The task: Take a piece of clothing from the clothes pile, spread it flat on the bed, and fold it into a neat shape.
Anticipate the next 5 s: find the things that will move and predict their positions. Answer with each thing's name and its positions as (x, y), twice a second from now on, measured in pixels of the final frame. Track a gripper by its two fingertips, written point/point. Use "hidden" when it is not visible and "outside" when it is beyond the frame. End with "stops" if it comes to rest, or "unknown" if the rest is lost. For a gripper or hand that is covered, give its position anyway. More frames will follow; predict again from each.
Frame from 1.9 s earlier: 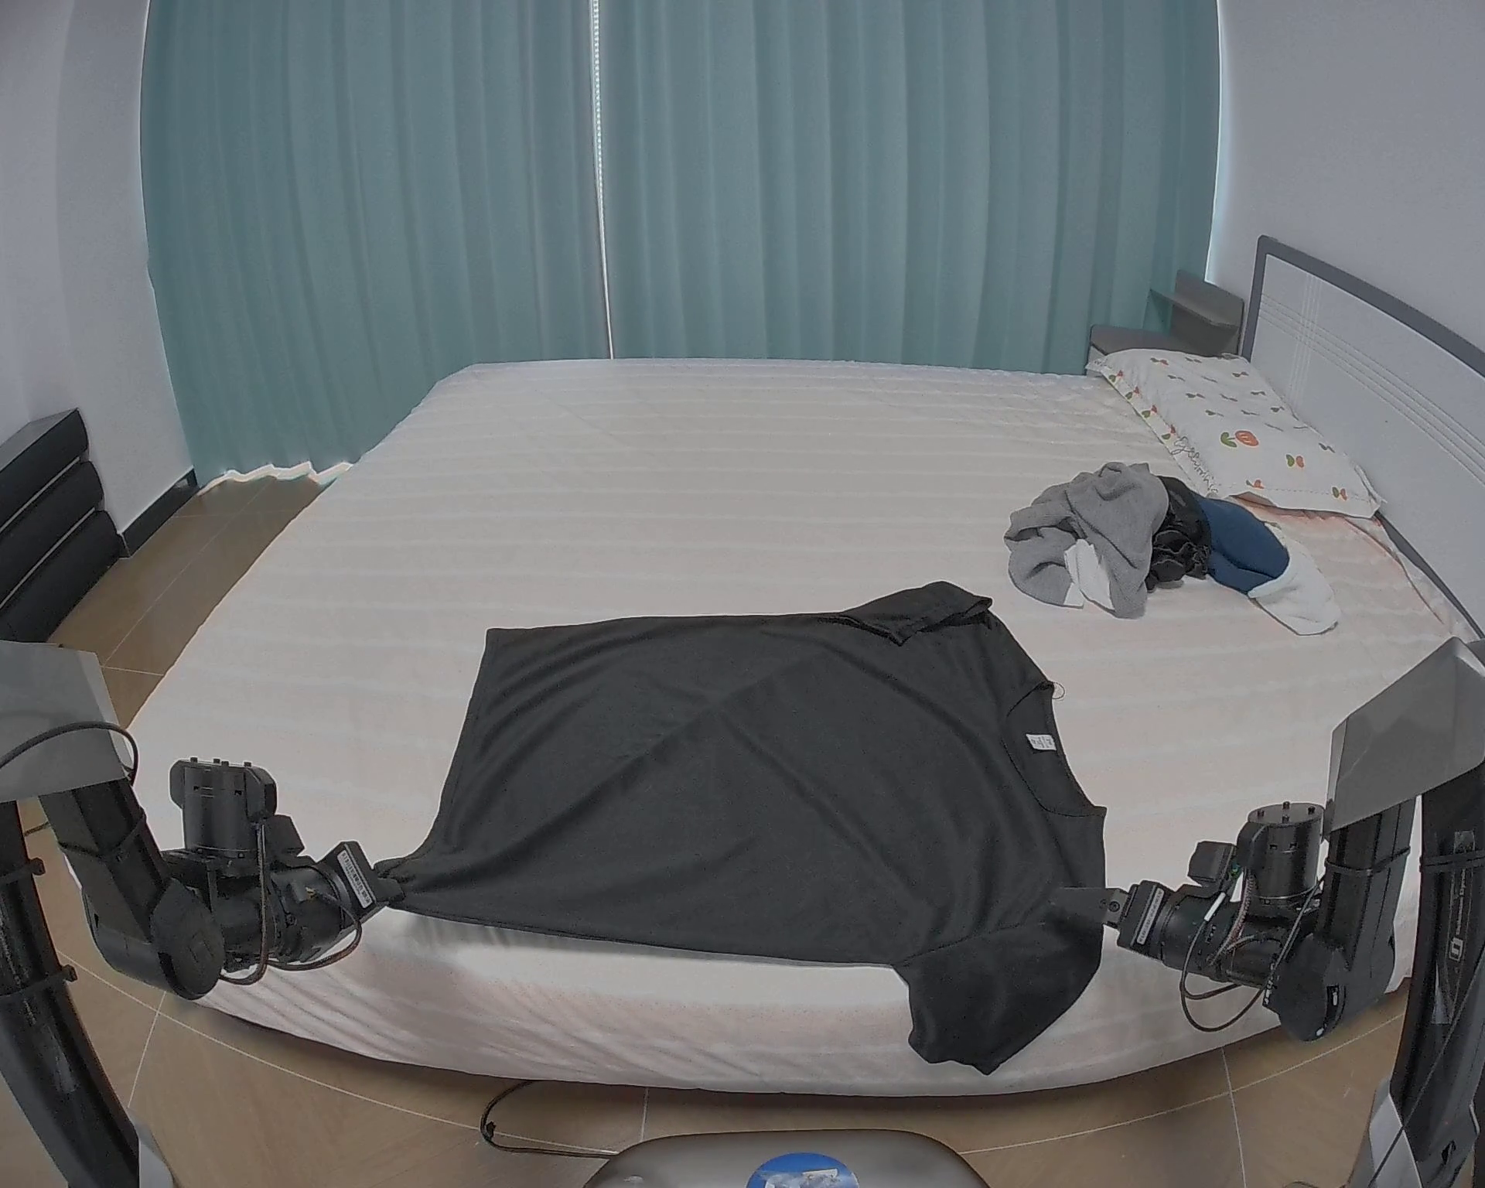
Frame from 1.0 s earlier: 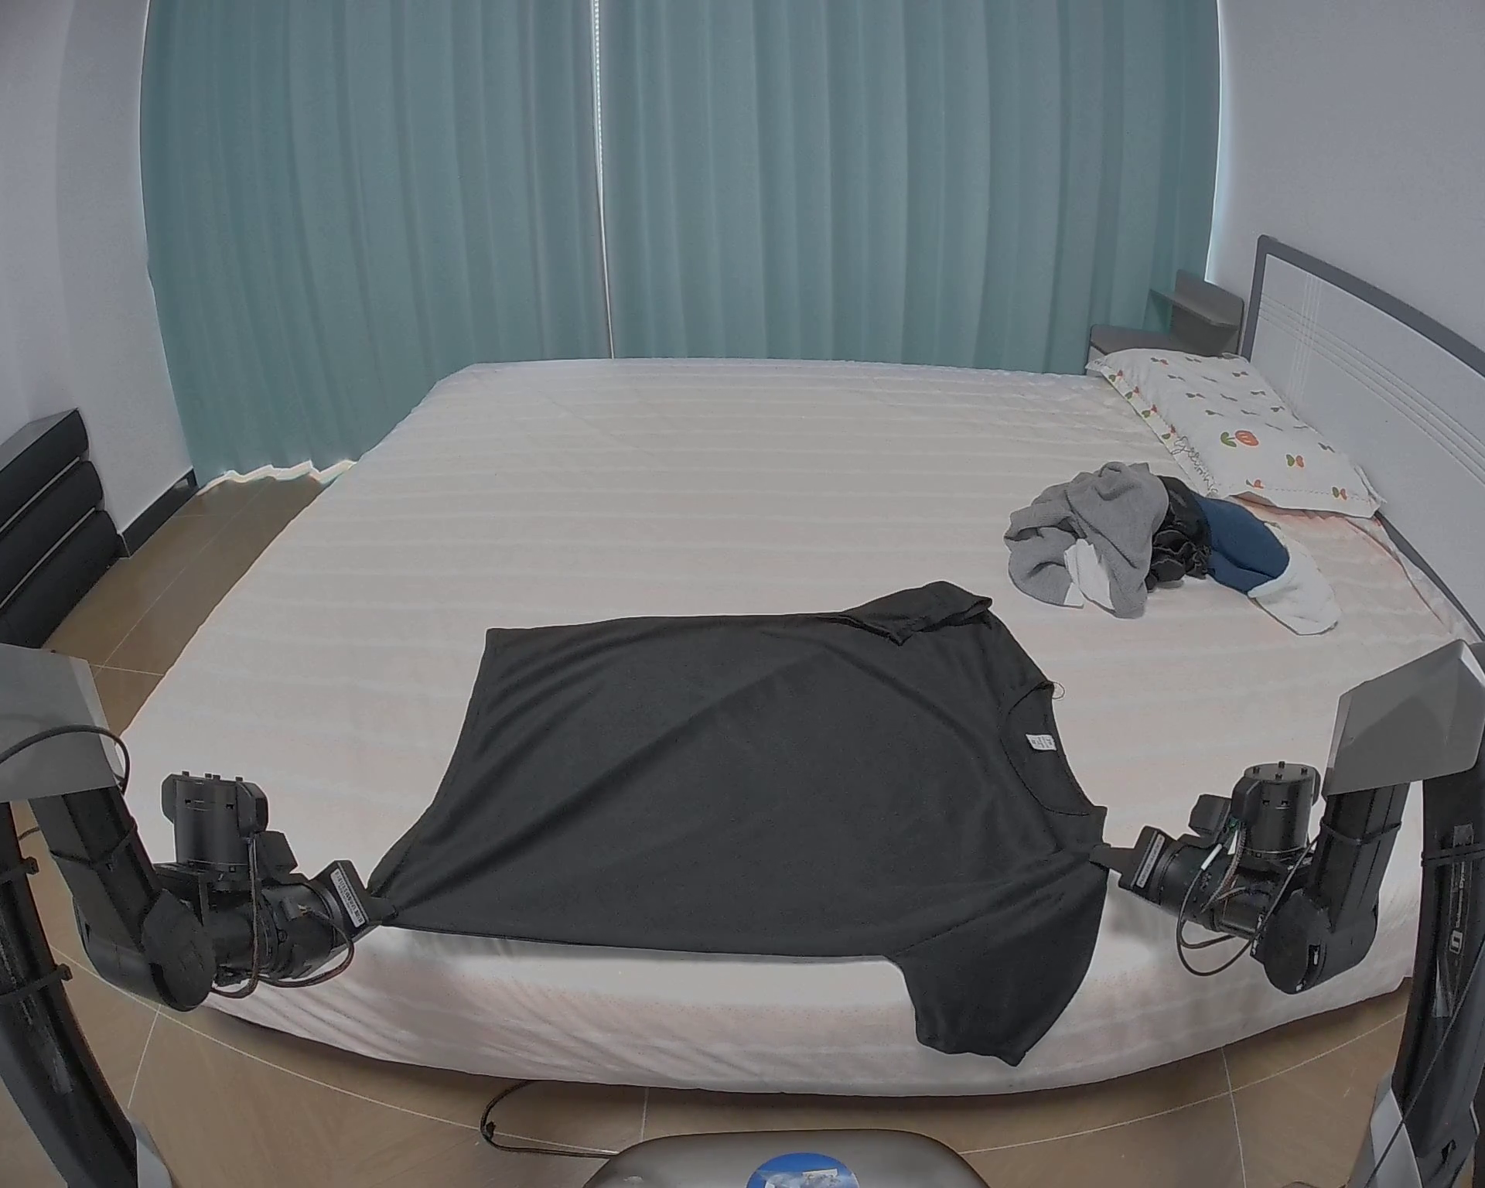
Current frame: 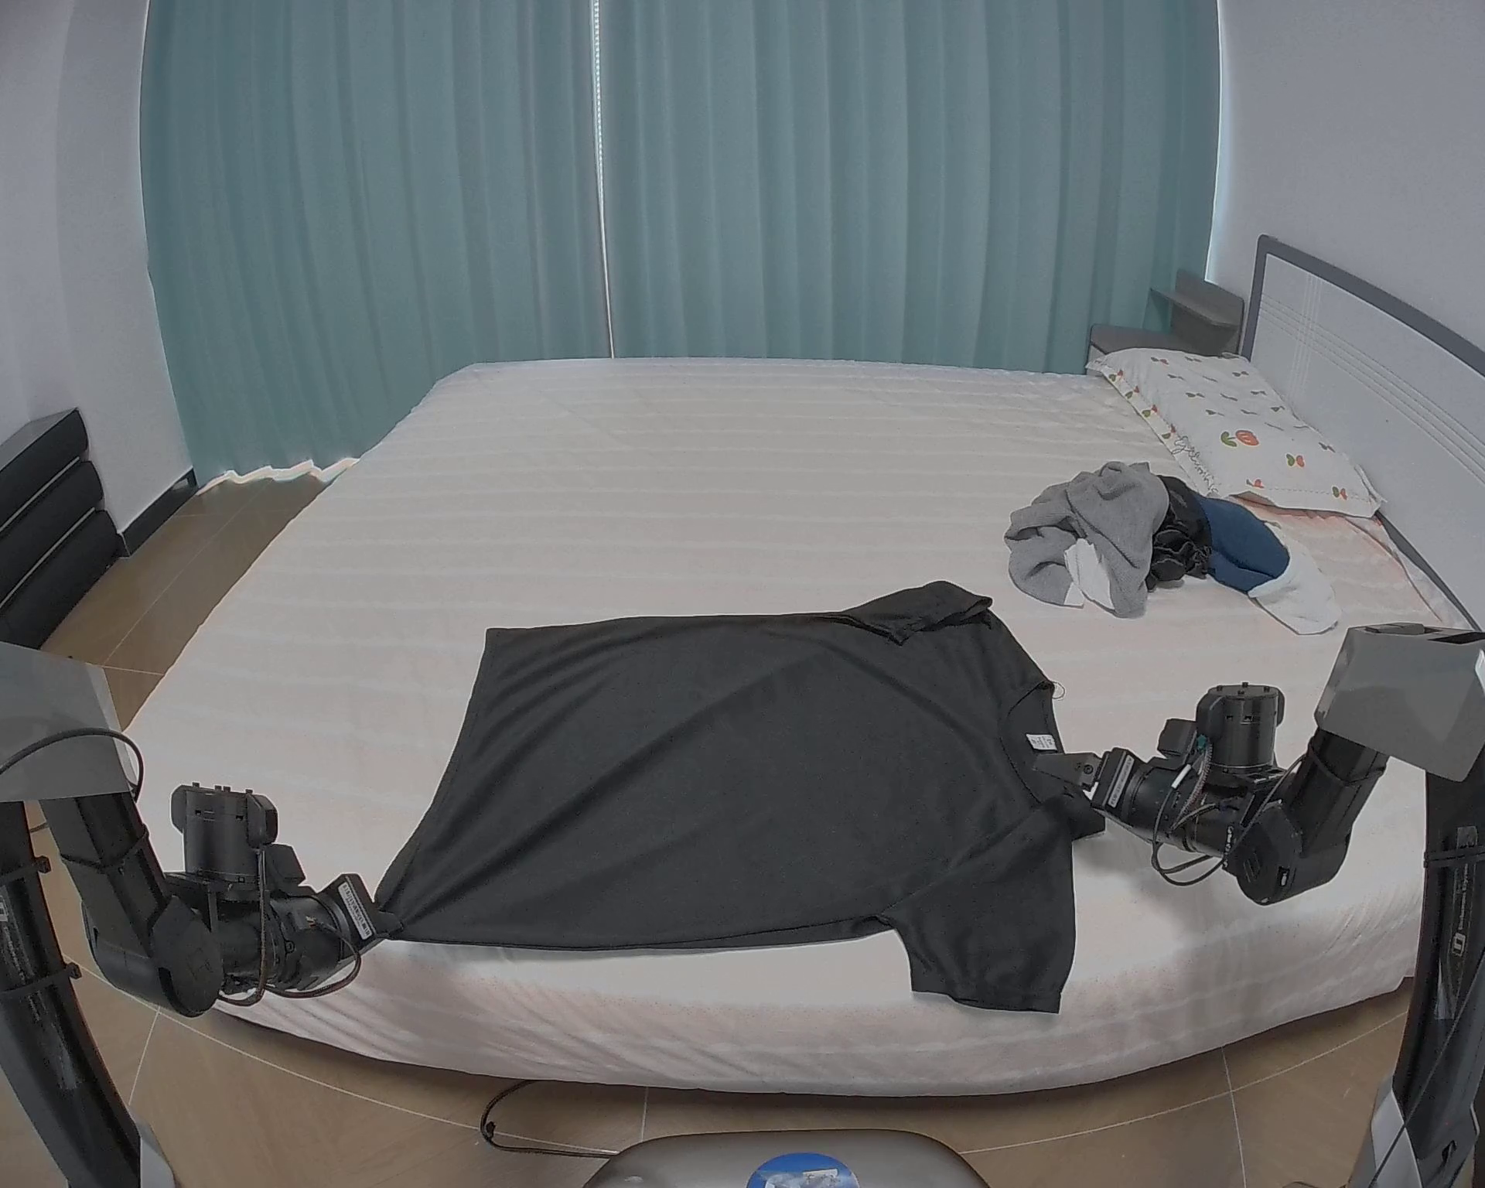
black T-shirt: (768, 789) (768, 789) (768, 789) (768, 790) (770, 796) (773, 810) (774, 835) (775, 839) (775, 830) (771, 818) (768, 812)
robot's left gripper: (392, 927)/(396, 924) (392, 927)/(396, 924) (392, 927)/(396, 924) (392, 927)/(396, 924) (390, 931)/(394, 929) (380, 959)/(385, 957) (375, 993)/(381, 992) (361, 1031)/(366, 1031) (354, 970)/(359, 969) (355, 855)/(360, 853) (361, 859)/(366, 856)
robot's right gripper: (1046, 757)/(1101, 794) (1045, 866)/(1099, 886) (1021, 887)/(1076, 903) (1051, 892)/(1056, 893) (1095, 926)/(1098, 927) (1125, 974)/(1128, 975) (1133, 1018)/(1136, 1018) (1152, 1041)/(1155, 1040) (1163, 984)/(1166, 983) (1148, 883)/(1151, 884) (1143, 835)/(1146, 835)

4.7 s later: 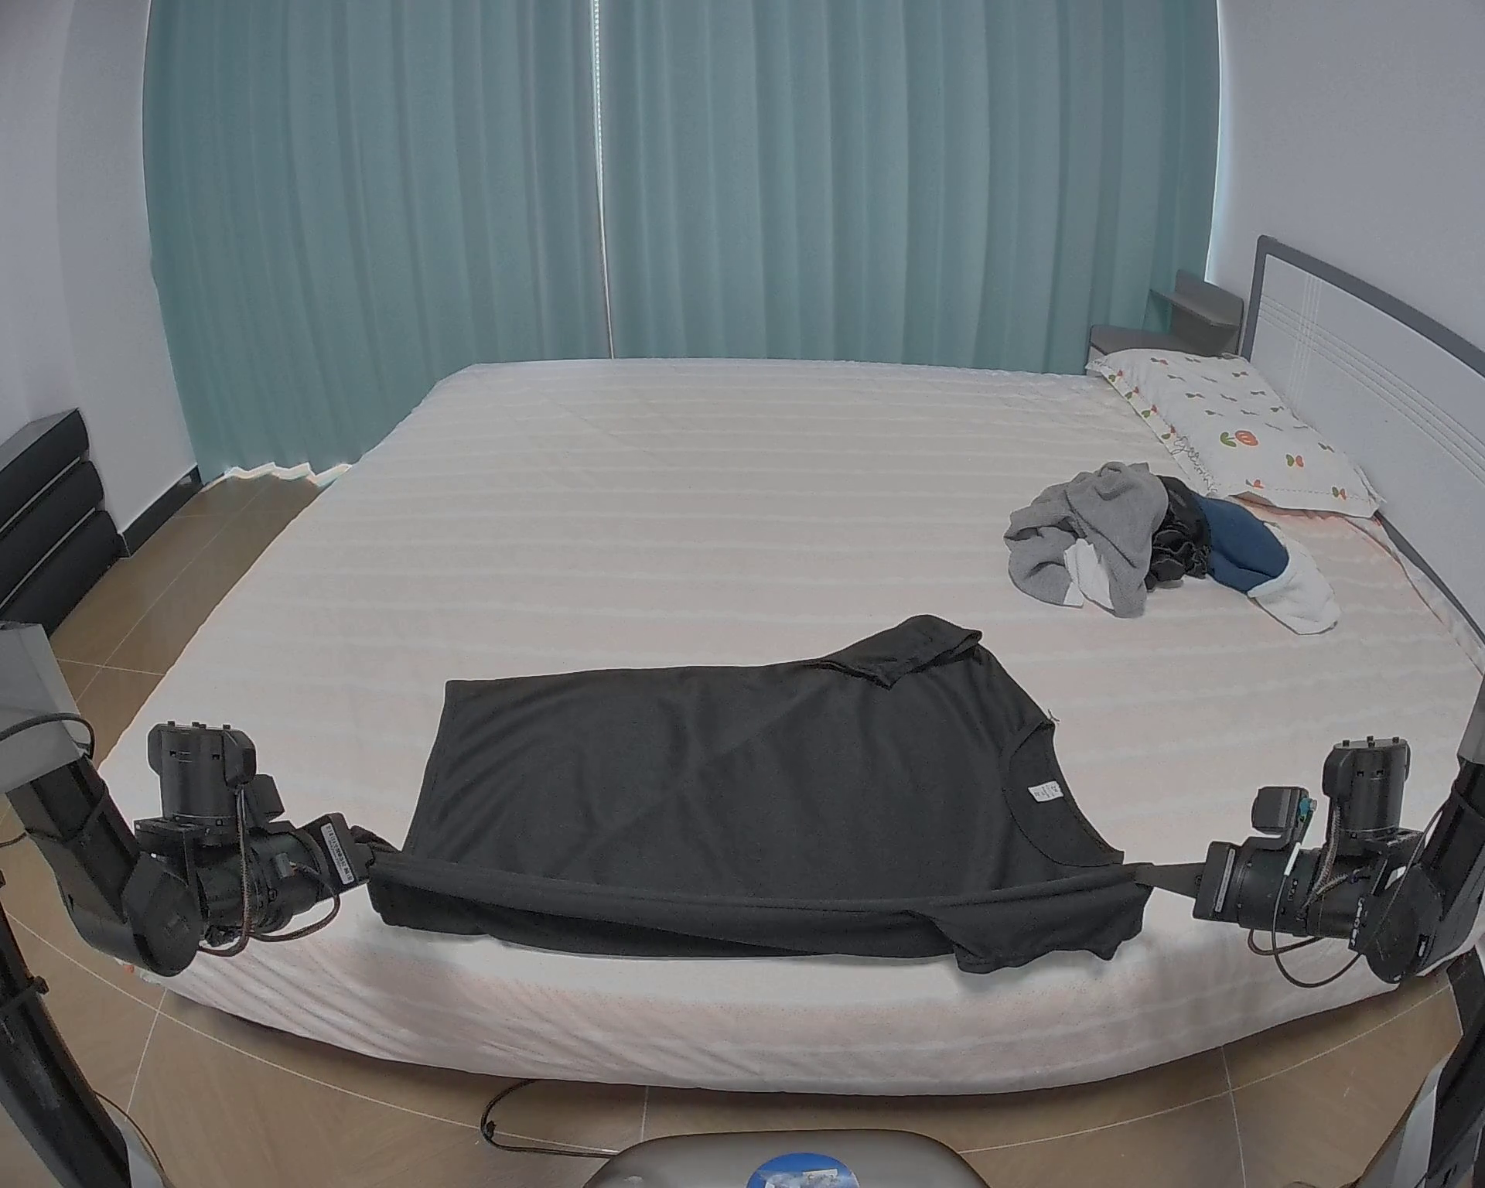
black T-shirt: (768, 812) (768, 812) (768, 812) (766, 811) (763, 809) (763, 807) (763, 807) (763, 828) (764, 855) (766, 868) (766, 867)
robot's left gripper: (362, 862)/(367, 860) (357, 871)/(363, 868) (351, 890)/(356, 889) (371, 838)/(376, 836) (405, 837)/(410, 835) (410, 844)/(432, 834) (375, 850)/(447, 795) (370, 869)/(434, 803) (376, 889)/(443, 827) (405, 897)/(435, 874) (400, 864)/(404, 860)
robot's right gripper: (1143, 860)/(1146, 861) (1150, 828)/(1153, 828) (1163, 829)/(1166, 830) (1134, 808)/(1137, 808) (1098, 805)/(1101, 806) (1067, 797)/(1082, 803) (1066, 765)/(1117, 809) (1091, 791)/(1127, 866) (1089, 802)/(1122, 876) stops

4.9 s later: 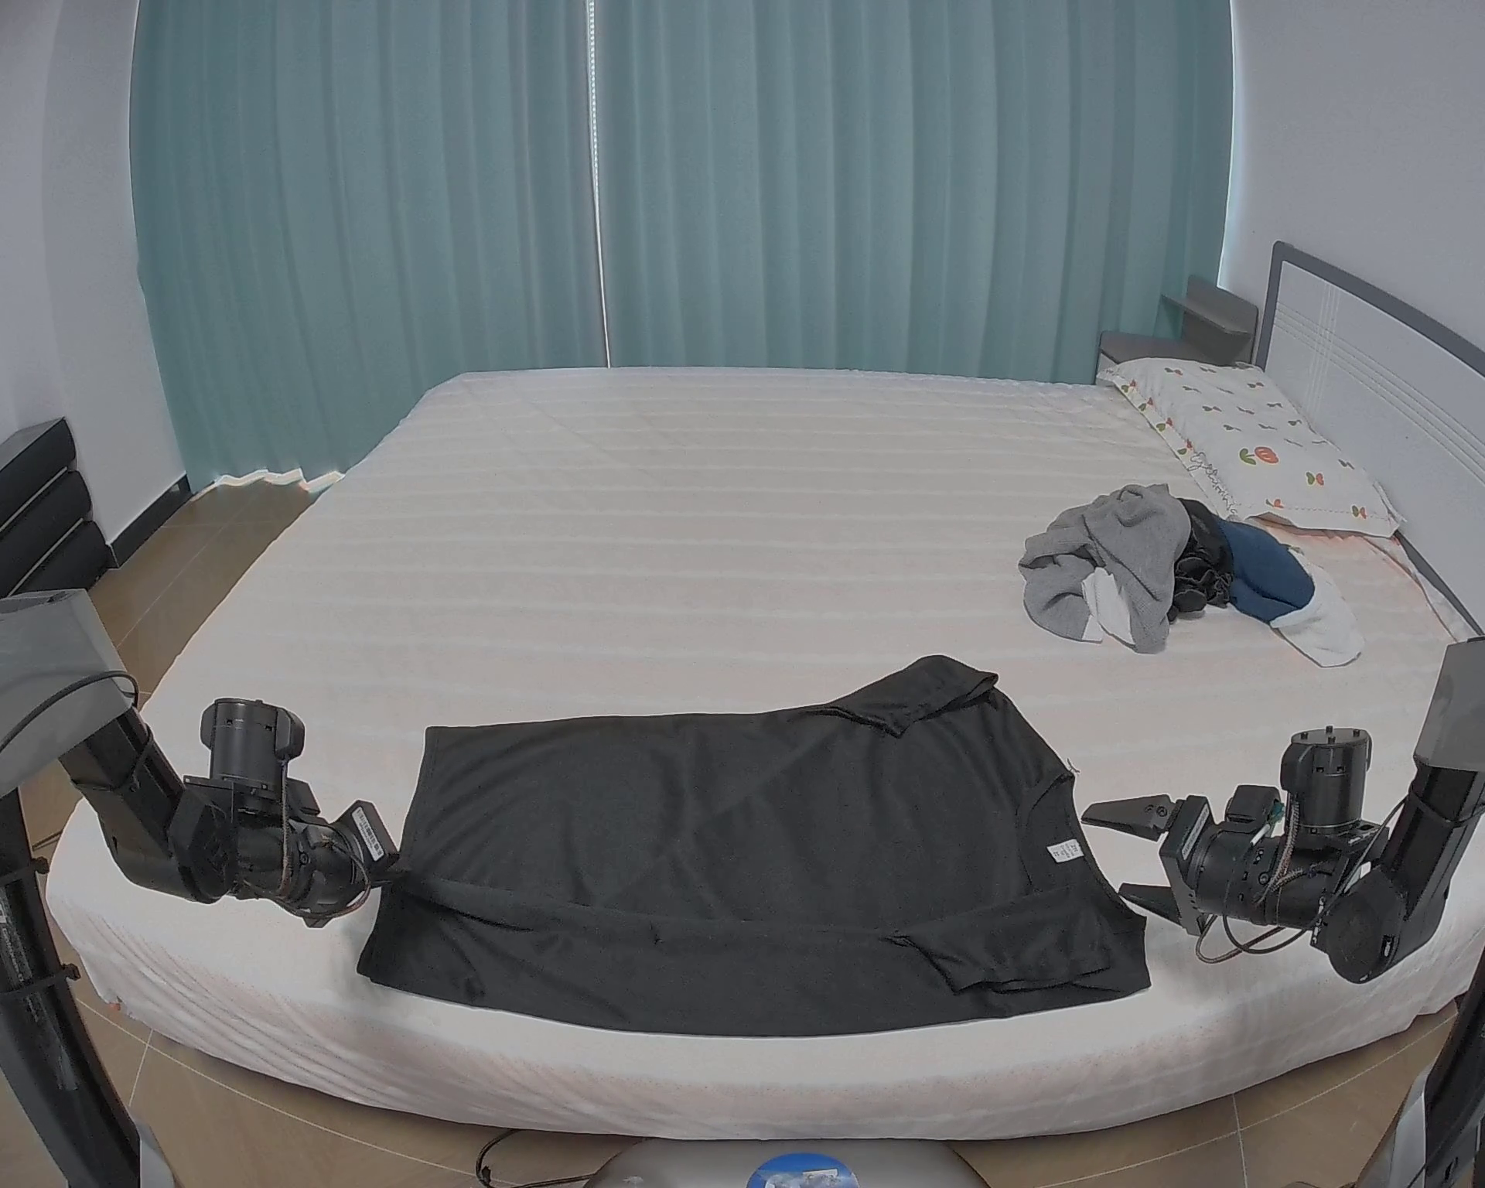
robot's left gripper: (403, 871)/(407, 868) (403, 867)/(407, 863) (404, 873)/(408, 869) (404, 874)/(408, 870) (403, 876)/(407, 872) (397, 874)/(401, 870) (358, 882)/(363, 879) (322, 883)/(327, 880) (314, 912)/(320, 910) (326, 912)/(332, 911) (351, 902)/(356, 900)
robot's right gripper: (1091, 805)/(1125, 878) (1084, 815)/(1120, 886) (1067, 821)/(1117, 868) (1035, 843)/(1090, 880) (1077, 865)/(1080, 866) (1120, 834)/(1122, 836) (1128, 839)/(1131, 840) (1145, 872)/(1147, 874) (1170, 866)/(1172, 867) (1168, 864)/(1170, 865) (1135, 839)/(1137, 840)

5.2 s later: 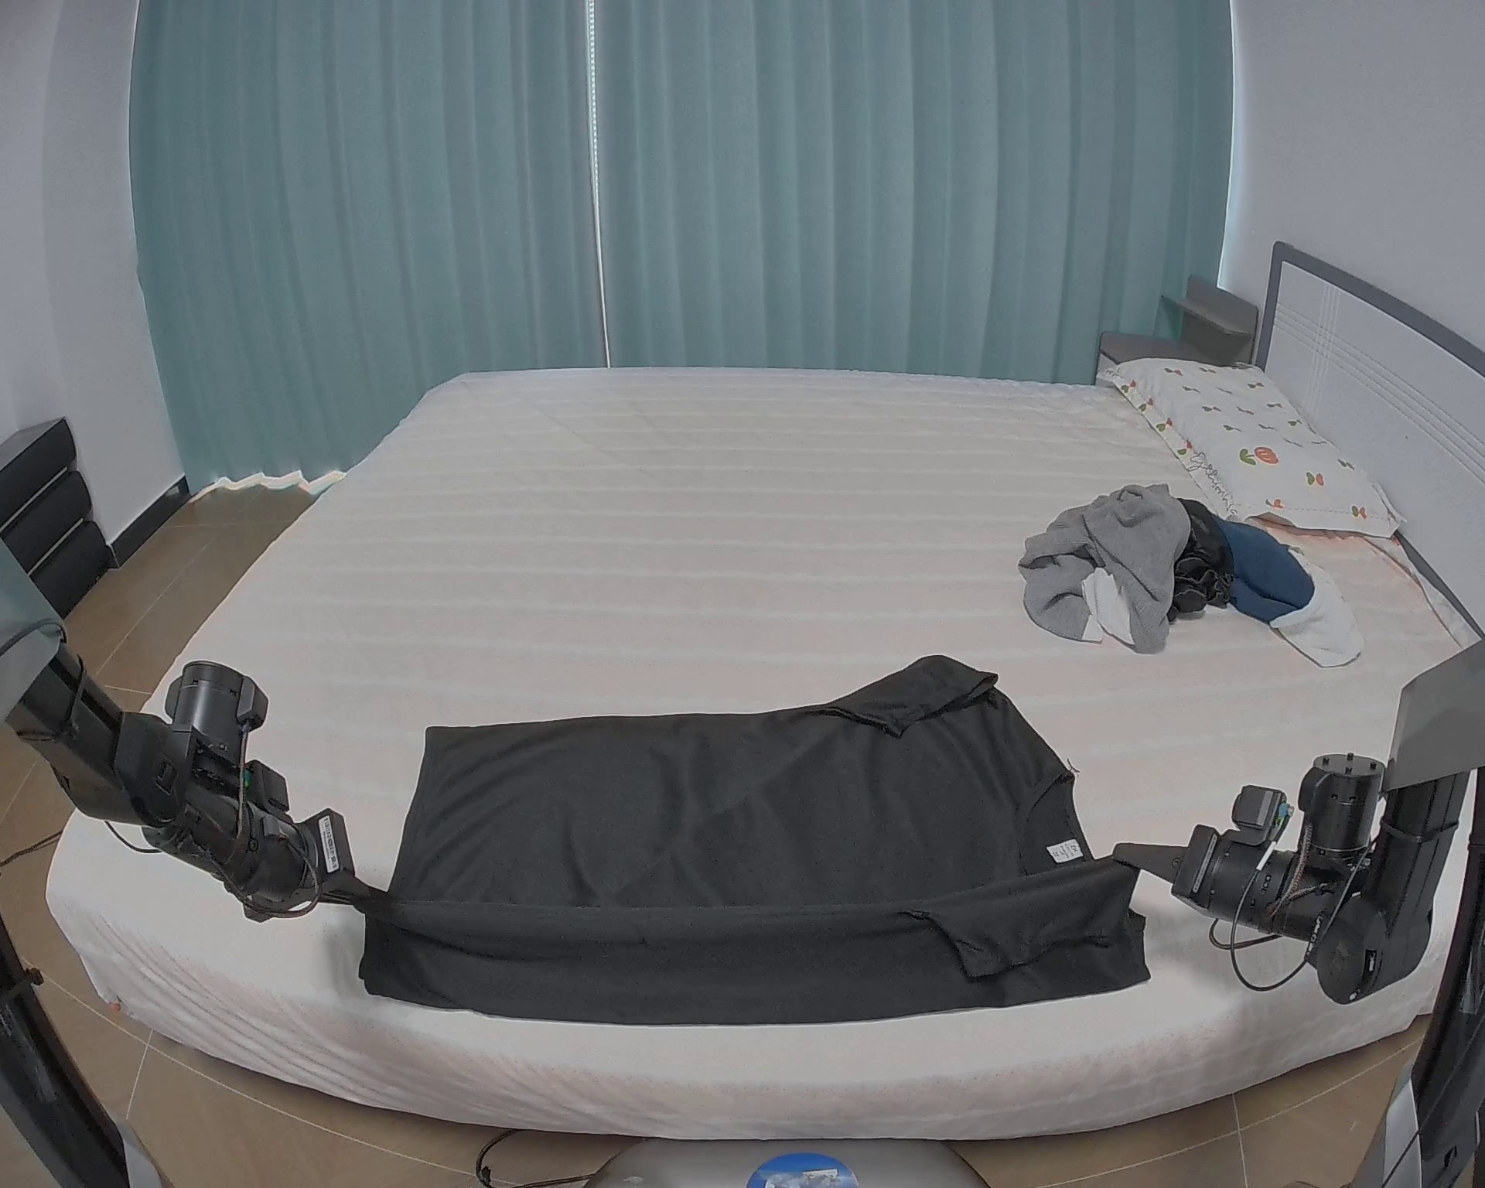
black T-shirt: (766, 863) (766, 863) (766, 863) (766, 863) (777, 867) (792, 876) (794, 891) (795, 906) (777, 915) stops
robot's left gripper: (361, 899)/(366, 896) (384, 903)/(389, 901) (356, 924)/(435, 879) (347, 915)/(422, 856) (348, 915)/(420, 854) (351, 914)/(424, 853) (356, 913)/(429, 850) (370, 908)/(440, 840) (376, 900)/(445, 831) (391, 885)/(450, 808) (383, 891)/(437, 813)
robot's right gripper: (1120, 840)/(1122, 841) (1103, 852)/(1105, 853) (1078, 844)/(1119, 873) (1102, 825)/(1132, 876) (1103, 832)/(1133, 884) (1095, 832)/(1126, 882) (1094, 832)/(1125, 882) (1095, 814)/(1131, 864) (1038, 774)/(1090, 822) (939, 725)/(1006, 775) (896, 709)/(965, 757)

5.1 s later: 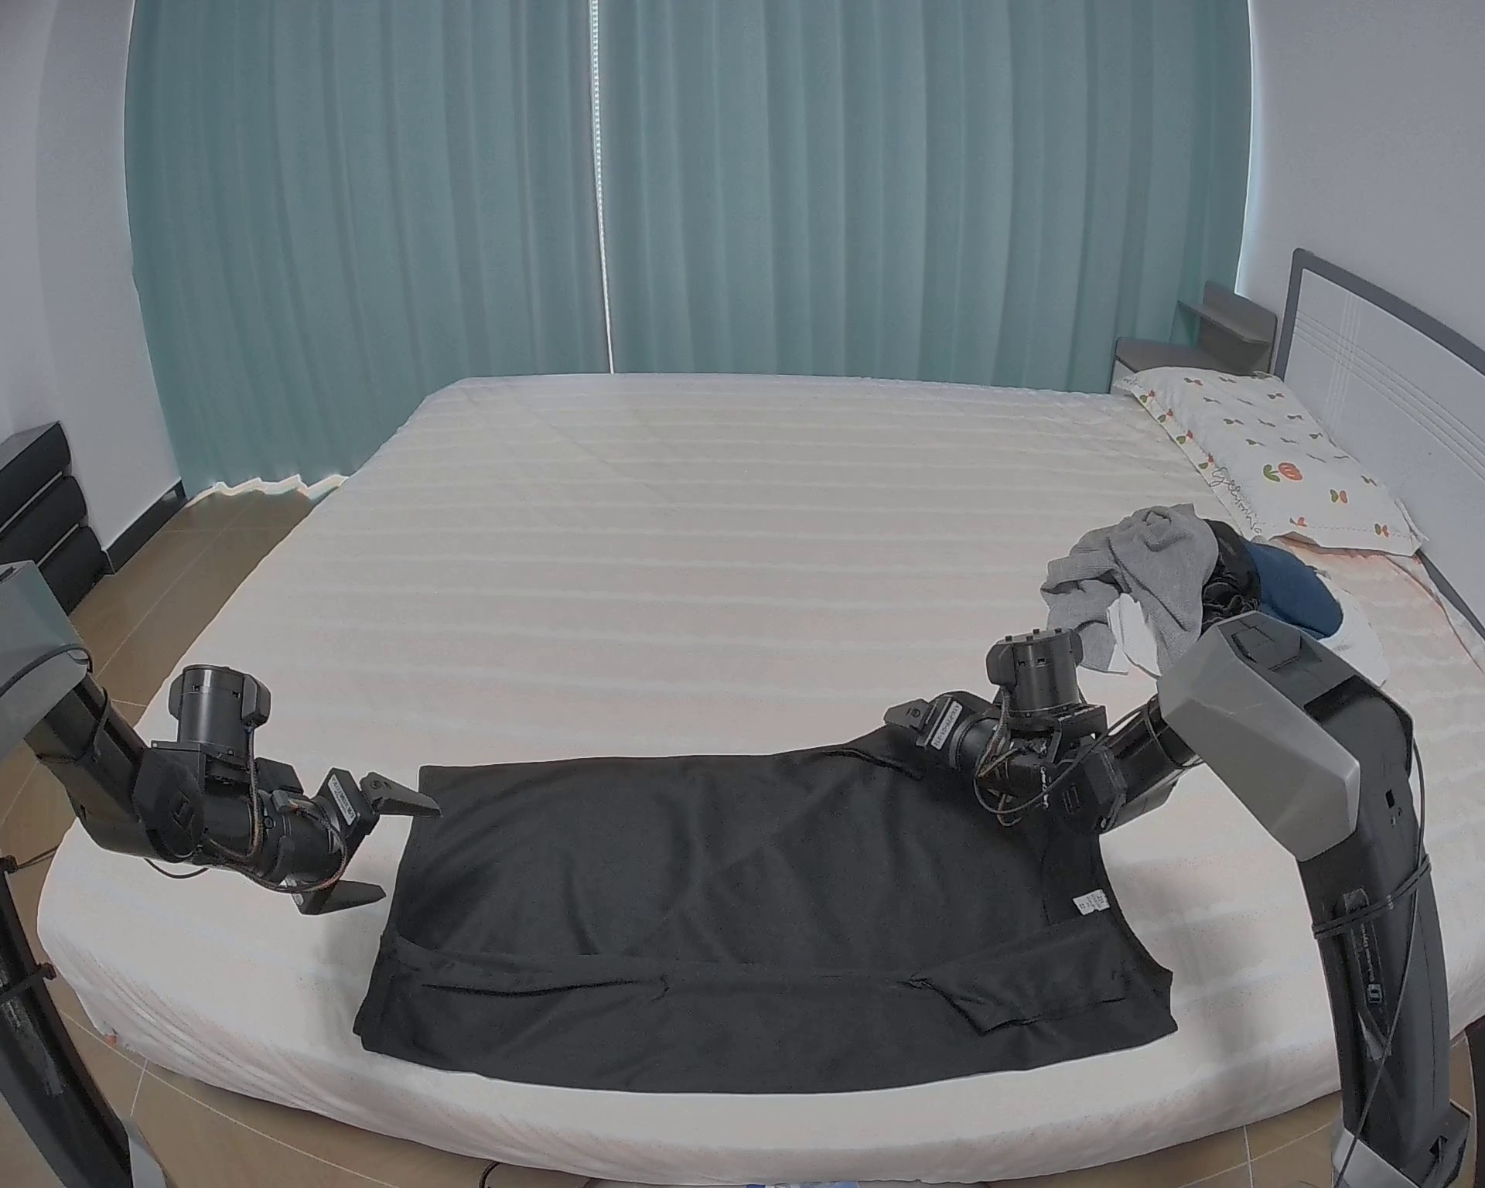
robot's left gripper: (382, 892)/(435, 814) (380, 900)/(433, 822) (379, 904)/(432, 826) (380, 905)/(433, 828) (380, 905)/(433, 828) (380, 905)/(433, 828) (380, 905)/(433, 828) (380, 906)/(433, 828) (379, 905)/(433, 827) (379, 902)/(432, 825) (363, 859)/(419, 787)
robot's right gripper: (892, 701)/(961, 749) (890, 605)/(951, 656) (925, 578)/(980, 630) (886, 609)/(948, 663) (864, 669)/(932, 718) (853, 670)/(921, 718) (835, 594)/(893, 646) (916, 582)/(978, 626) (942, 641)/(1010, 668) (983, 664)/(986, 666) (999, 650)/(1003, 651)

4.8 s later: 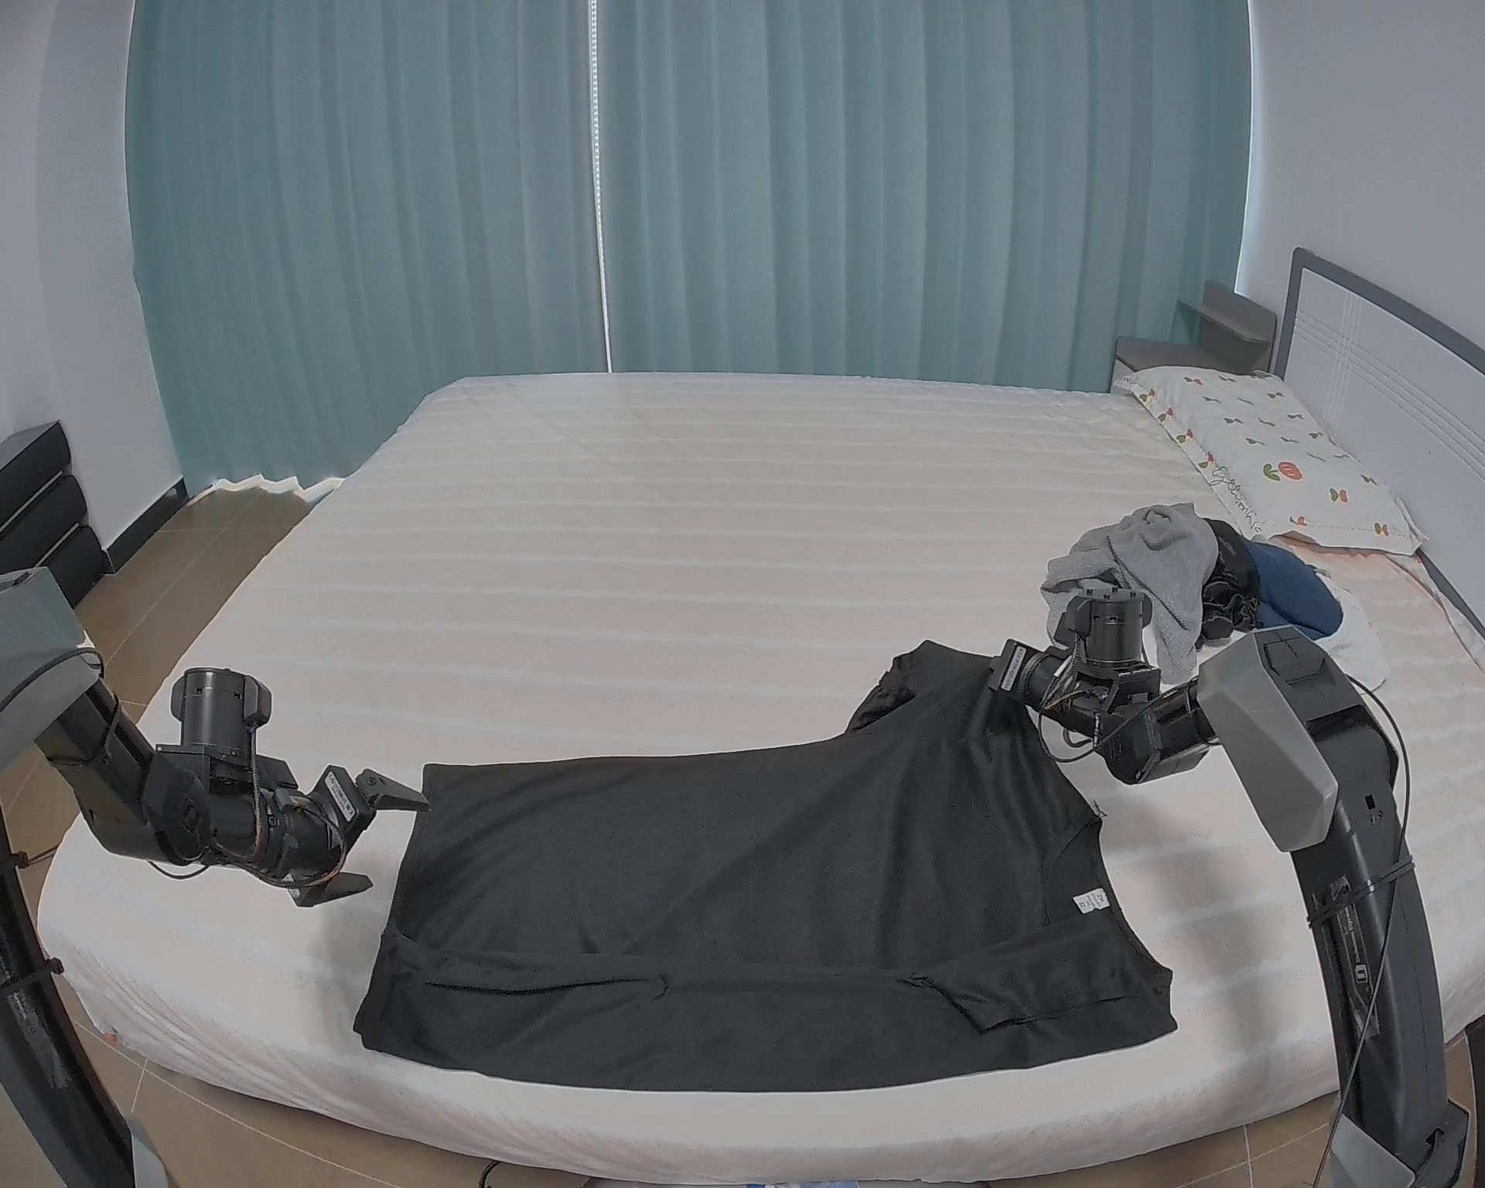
black T-shirt: (777, 907) (777, 910) (777, 910) (777, 910) (773, 907) (768, 907) (768, 906) (766, 900) (758, 890) stops
robot's left gripper: (368, 876)/(423, 801) (366, 817)/(423, 748) (405, 787)/(464, 728) (437, 781)/(468, 754) (419, 760)/(423, 757) (416, 751)/(419, 747) (415, 749)/(419, 745) (414, 747)/(418, 743) (405, 717)/(408, 713) (403, 707)/(407, 703) (403, 733)/(407, 729)
robot's right gripper: (1000, 650)/(1004, 652) (979, 650)/(1016, 666) (1014, 649)/(1071, 695) (1024, 652)/(1081, 698) (1000, 686)/(1062, 712) (960, 693)/(1022, 711) (1003, 701)/(1007, 702) (1032, 672)/(1035, 673) (1060, 653)/(1063, 655) (1063, 653)/(1066, 655) (1066, 675)/(1069, 677)

